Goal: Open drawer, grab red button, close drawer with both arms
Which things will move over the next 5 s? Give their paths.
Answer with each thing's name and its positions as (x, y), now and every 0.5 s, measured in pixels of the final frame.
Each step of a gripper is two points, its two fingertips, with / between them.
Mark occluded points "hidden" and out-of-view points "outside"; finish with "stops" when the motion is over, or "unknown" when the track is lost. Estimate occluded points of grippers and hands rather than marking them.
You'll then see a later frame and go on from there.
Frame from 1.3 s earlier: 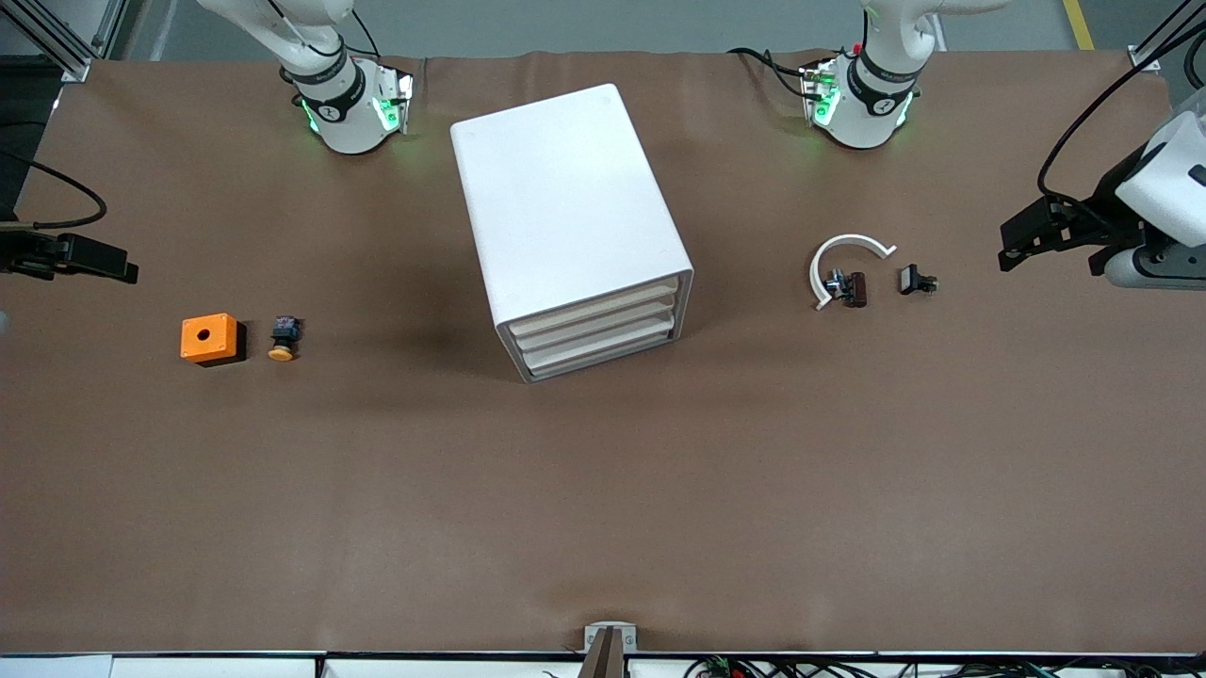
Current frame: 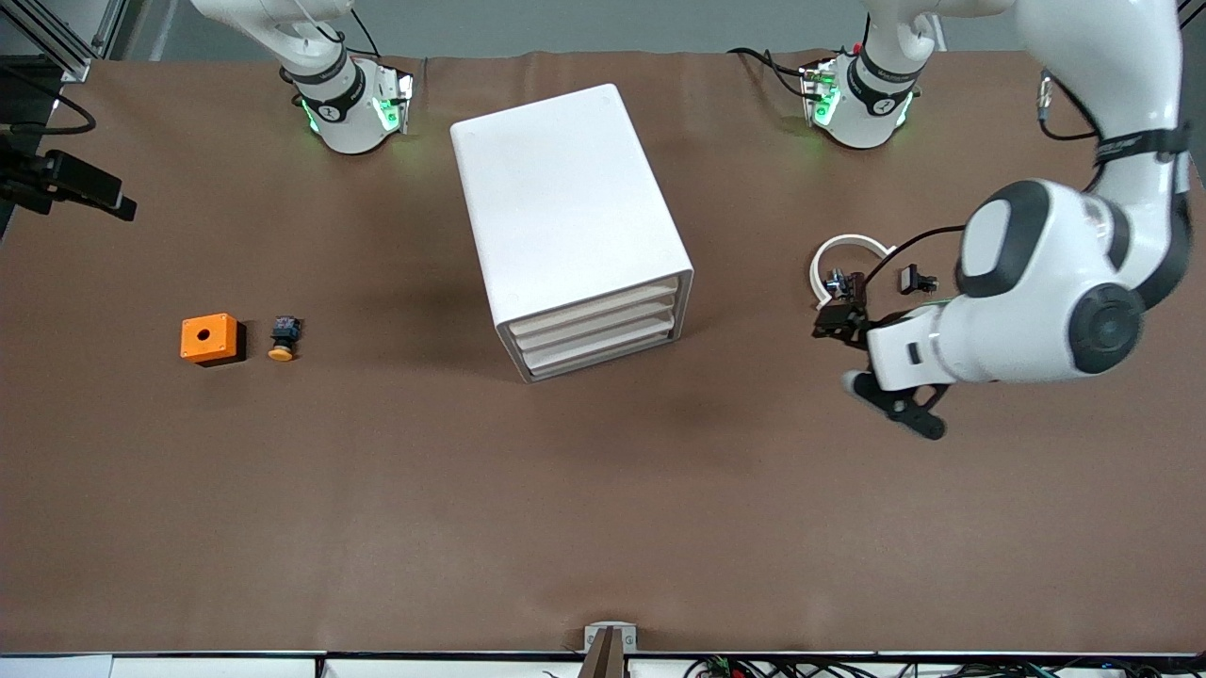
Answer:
white drawer: (573, 230) (573, 230) (573, 230) (573, 230) (573, 230) (573, 230) (579, 252) (587, 280) (596, 307) (605, 332) (608, 348)
red push button: hidden hidden hidden hidden hidden hidden hidden hidden (596, 335) (607, 360) (611, 376)
robot's left gripper: (818, 331)/(868, 363) (729, 354)/(765, 394) (662, 341)/(689, 380) (626, 323)/(650, 361) (618, 315)/(640, 354) (611, 316)/(624, 340) (611, 320)/(614, 326) (624, 338)/(627, 345) (638, 375)/(641, 382) (655, 402)/(659, 408) (664, 416)/(668, 422)
robot's right gripper: (54, 208)/(132, 213) (64, 191)/(139, 196) (77, 181)/(151, 185) (72, 184)/(146, 189) (71, 185)/(145, 189) (59, 193)/(139, 193) (58, 193)/(137, 196) (64, 196)/(144, 198) (65, 196)/(145, 198) (67, 200)/(145, 203) (115, 252)/(187, 255)

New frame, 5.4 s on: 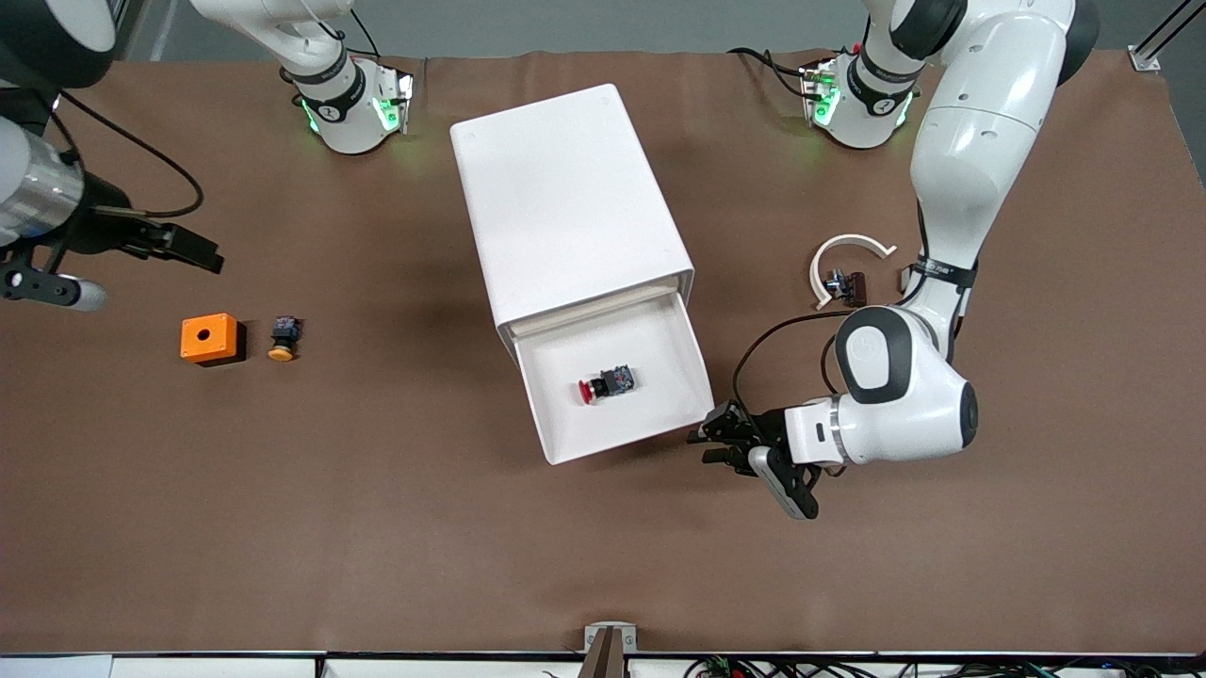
red push button: (605, 384) (605, 384) (605, 384) (605, 384) (605, 384) (605, 384) (605, 384) (605, 384) (606, 386) (605, 389) (593, 411)
robot's left gripper: (689, 439)/(703, 457) (718, 447)/(752, 489) (787, 446)/(827, 486) (840, 422)/(893, 461) (936, 384)/(1003, 412) (986, 334)/(1068, 348) (1009, 307)/(1093, 318) (1042, 304)/(1126, 311) (1024, 304)/(1106, 312) (1016, 304)/(1098, 313) (1004, 304)/(1085, 314)
robot's right gripper: (153, 252)/(220, 266) (311, 231)/(361, 271) (398, 275)/(419, 338) (500, 318)/(506, 386) (550, 347)/(554, 412) (580, 355)/(586, 415) (606, 355)/(617, 408) (615, 355)/(627, 406) (614, 362)/(625, 404) (618, 378)/(624, 401) (613, 405)/(613, 432)

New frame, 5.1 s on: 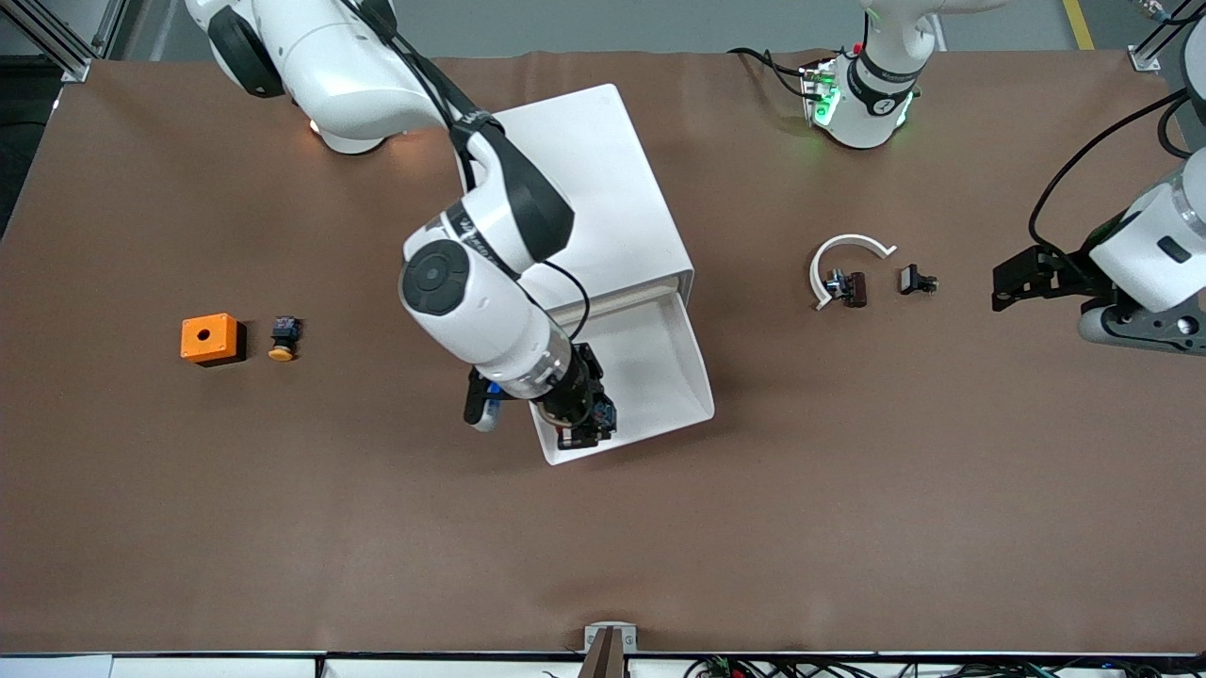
white drawer: (605, 354) (605, 354) (605, 354) (605, 354) (605, 354) (605, 354) (603, 347) (600, 336) (594, 315) (583, 271) (573, 230)
red push button: (590, 416) (538, 385) (426, 346) (277, 321) (237, 331) (276, 324) (298, 322) (303, 324) (309, 327) (314, 331) (319, 335)
robot's left gripper: (996, 304)/(1078, 315) (945, 330)/(1021, 341) (866, 370)/(931, 382) (794, 424)/(852, 432) (733, 461)/(786, 463) (685, 476)/(736, 474) (665, 475)/(715, 475) (625, 449)/(675, 452) (595, 418)/(645, 419) (578, 385)/(628, 386) (561, 356)/(611, 357)
robot's right gripper: (607, 409)/(605, 436) (573, 382)/(572, 413) (442, 313)/(461, 337) (282, 287)/(313, 294) (209, 300)/(244, 301) (271, 308)/(302, 305) (260, 315)/(286, 312) (275, 313)/(299, 310) (301, 324)/(323, 322) stops

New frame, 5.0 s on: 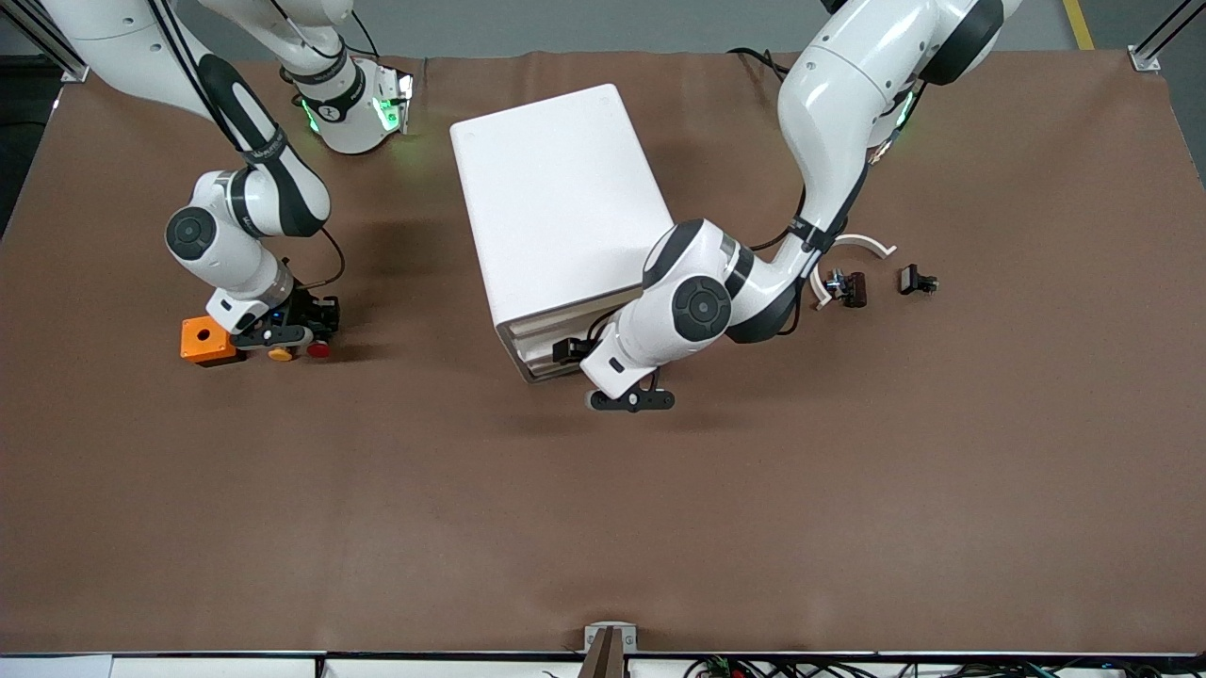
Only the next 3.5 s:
robot's left gripper: (561, 358)/(612, 359) (558, 349)/(608, 351) (575, 369)/(625, 368) (671, 413)/(725, 412) (827, 398)/(887, 398) (994, 313)/(1066, 316) (1038, 220)/(1123, 224) (1025, 212)/(1110, 216)
robot's right gripper: (310, 328)/(330, 326) (286, 321)/(331, 317) (229, 305)/(282, 305) (159, 288)/(224, 288) (111, 254)/(181, 267) (70, 239)/(144, 250) (61, 196)/(138, 206) (68, 188)/(146, 198)

